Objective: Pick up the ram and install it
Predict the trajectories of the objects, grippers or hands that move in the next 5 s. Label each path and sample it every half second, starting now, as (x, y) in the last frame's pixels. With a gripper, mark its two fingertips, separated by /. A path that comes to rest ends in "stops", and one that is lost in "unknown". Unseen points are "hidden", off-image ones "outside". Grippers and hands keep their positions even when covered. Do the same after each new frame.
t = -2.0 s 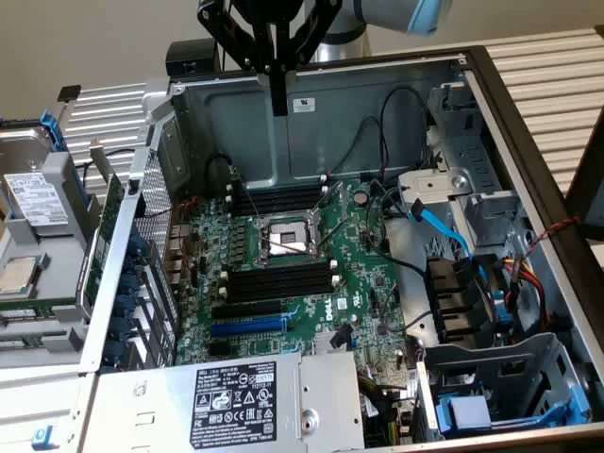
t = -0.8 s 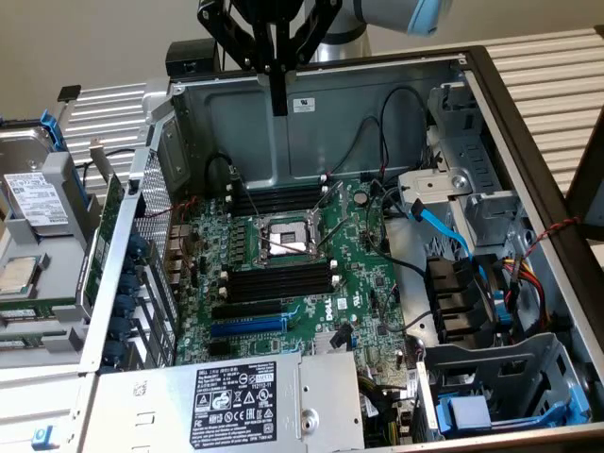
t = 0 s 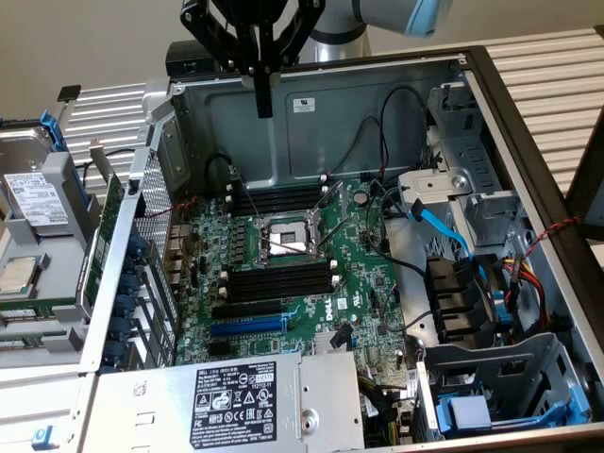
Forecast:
black two-finger robot gripper: (261, 117)/(269, 117) (241, 120)/(248, 119) (219, 123)/(226, 122) (194, 126)/(202, 125) (171, 129)/(178, 128) (151, 131)/(159, 130) (126, 134)/(134, 133) (101, 137)/(109, 136) (79, 141)/(87, 140) (57, 144)/(65, 143) (36, 147)/(44, 146)

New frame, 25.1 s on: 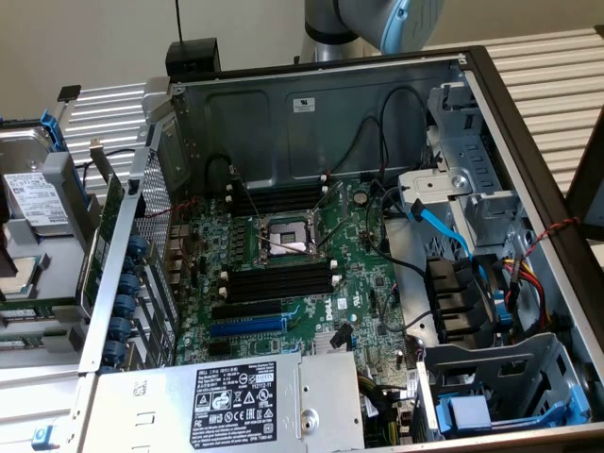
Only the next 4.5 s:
black two-finger robot gripper: (10, 276)/(0, 302) (14, 283)/(4, 310) (18, 290)/(7, 318) (22, 299)/(11, 326) (26, 306)/(15, 334) (30, 311)/(20, 339) (34, 316)/(25, 343) (36, 321)/(28, 346) (38, 326)/(32, 348) (38, 335)/(35, 345)

